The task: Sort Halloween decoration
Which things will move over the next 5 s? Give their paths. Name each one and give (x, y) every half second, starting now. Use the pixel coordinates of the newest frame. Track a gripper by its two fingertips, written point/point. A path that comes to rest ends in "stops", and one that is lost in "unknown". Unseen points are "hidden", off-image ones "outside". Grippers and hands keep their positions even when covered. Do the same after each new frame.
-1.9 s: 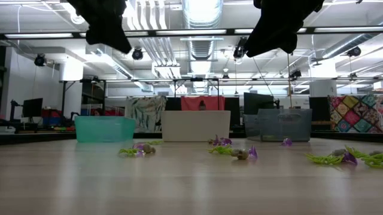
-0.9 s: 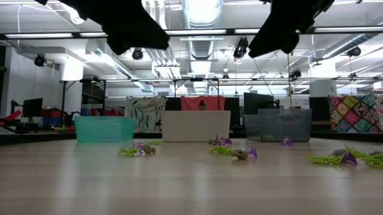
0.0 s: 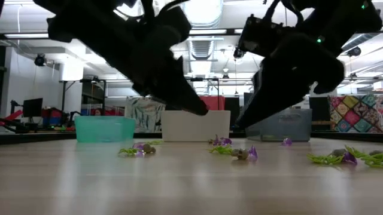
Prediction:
robot's left gripper: (202, 110)/(205, 110) (204, 109)/(207, 109) (204, 109)/(207, 109) (204, 109)/(207, 109) (204, 103)/(208, 103) (194, 59)/(195, 57) (195, 105)/(195, 107) (201, 139)/(203, 142) (203, 144)/(205, 147) (203, 147)/(205, 150) (209, 128)/(209, 128)
robot's right gripper: (239, 124)/(238, 123) (225, 130)/(225, 127) (224, 147)/(225, 143) (223, 145)/(223, 145) (219, 137)/(219, 137) (218, 105)/(218, 105) (217, 111)/(217, 111) (223, 121)/(224, 122) (220, 119)/(226, 123) (220, 136)/(228, 140) (220, 135)/(226, 138)

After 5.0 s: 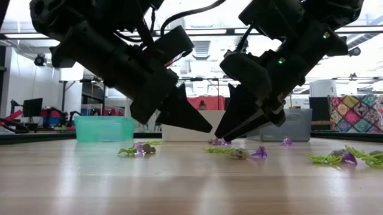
robot's left gripper: (209, 128)/(209, 128) (206, 149)/(206, 149) (205, 152)/(205, 152) (206, 151)/(206, 151) (206, 151)/(206, 151) (206, 151)/(206, 151) (204, 148)/(204, 148) (184, 102)/(184, 102) (179, 85)/(179, 85) (198, 144)/(198, 144) (203, 150)/(203, 150)
robot's right gripper: (220, 135)/(226, 138) (217, 132)/(225, 138) (215, 137)/(225, 144) (213, 135)/(223, 143) (207, 145)/(217, 153) (210, 144)/(214, 148) (211, 145)/(213, 146) (207, 127)/(209, 129) (215, 128)/(217, 130) (214, 126)/(221, 134) (214, 133)/(223, 143)

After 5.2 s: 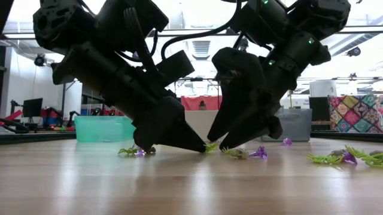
green plastic spider: (211, 147) (211, 147) (212, 148) (212, 149) (229, 137) (250, 121) (272, 106) (281, 118) (278, 125) (271, 138) (271, 138)
robot's left gripper: (202, 151)/(202, 151) (202, 151)/(202, 151) (202, 150)/(202, 150) (190, 128)/(190, 128) (185, 107)/(185, 107) (168, 62)/(168, 62) (154, 27)/(154, 27) (154, 32)/(154, 32) (153, 34)/(153, 34) (153, 49)/(153, 49) (178, 67)/(178, 67)
robot's right gripper: (212, 138)/(221, 148) (209, 140)/(215, 146) (212, 143)/(212, 143) (212, 143)/(212, 143) (208, 125)/(208, 125) (219, 100)/(219, 100) (271, 95)/(272, 95) (283, 117)/(283, 117) (280, 122)/(281, 122) (272, 119)/(276, 118) (252, 89)/(255, 90)

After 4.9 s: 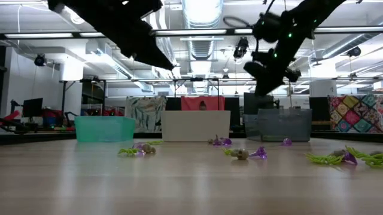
purple gem ring: (216, 141) (216, 141) (216, 141) (216, 141) (216, 141) (216, 141) (216, 141) (216, 141) (217, 142) (217, 142) (212, 116)
robot's left gripper: (171, 68)/(171, 68) (180, 62)/(180, 62) (201, 83)/(201, 83) (212, 108)/(216, 110) (214, 122)/(220, 126) (215, 127)/(220, 130) (215, 128)/(220, 132) (214, 128)/(220, 132) (216, 133)/(221, 137) (219, 135)/(219, 135) (216, 113)/(216, 113)
robot's right gripper: (256, 95)/(260, 95) (241, 69)/(243, 70) (240, 52)/(240, 55) stops

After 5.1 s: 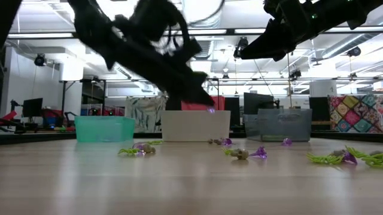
purple gem ring: (211, 109) (153, 95) hidden hidden hidden hidden hidden (108, 140) stops
robot's left gripper: (212, 103)/(212, 103) (156, 80)/(156, 80) (109, 108)/(109, 108) (102, 122)/(102, 122) (99, 127)/(102, 128) (104, 121)/(108, 122) (117, 98)/(121, 97) (137, 68)/(140, 65) (136, 70)/(139, 68) stops
robot's right gripper: (241, 55)/(241, 57) (241, 55)/(241, 57) (241, 55)/(241, 57) (241, 55)/(241, 57) (241, 55)/(241, 57) (241, 56)/(241, 58) (248, 71)/(250, 73) (268, 96)/(269, 97) (274, 112)/(276, 112) (289, 130)/(294, 128) (284, 139)/(289, 137)

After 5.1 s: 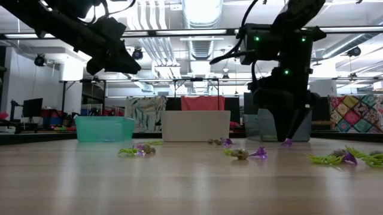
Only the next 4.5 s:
purple gem ring: (287, 142) (286, 143) (278, 138) (254, 113) (203, 89) (158, 76) (130, 83) (119, 91) hidden hidden
robot's left gripper: (136, 72)/(139, 69) (138, 74)/(140, 71) (138, 73)/(141, 71) (142, 66)/(145, 63) (151, 34)/(153, 30) (148, 21)/(150, 17) (139, 13)/(140, 8) (138, 15)/(139, 10) (138, 16)/(139, 11) (138, 18)/(139, 14)
robot's right gripper: (283, 140)/(288, 138) (286, 146)/(288, 146) (285, 143)/(285, 143) (247, 108)/(248, 108) (197, 81)/(197, 81) (158, 78)/(158, 78) (133, 84)/(133, 84) (118, 97)/(118, 97) (114, 98)/(119, 99) (123, 95)/(127, 96)

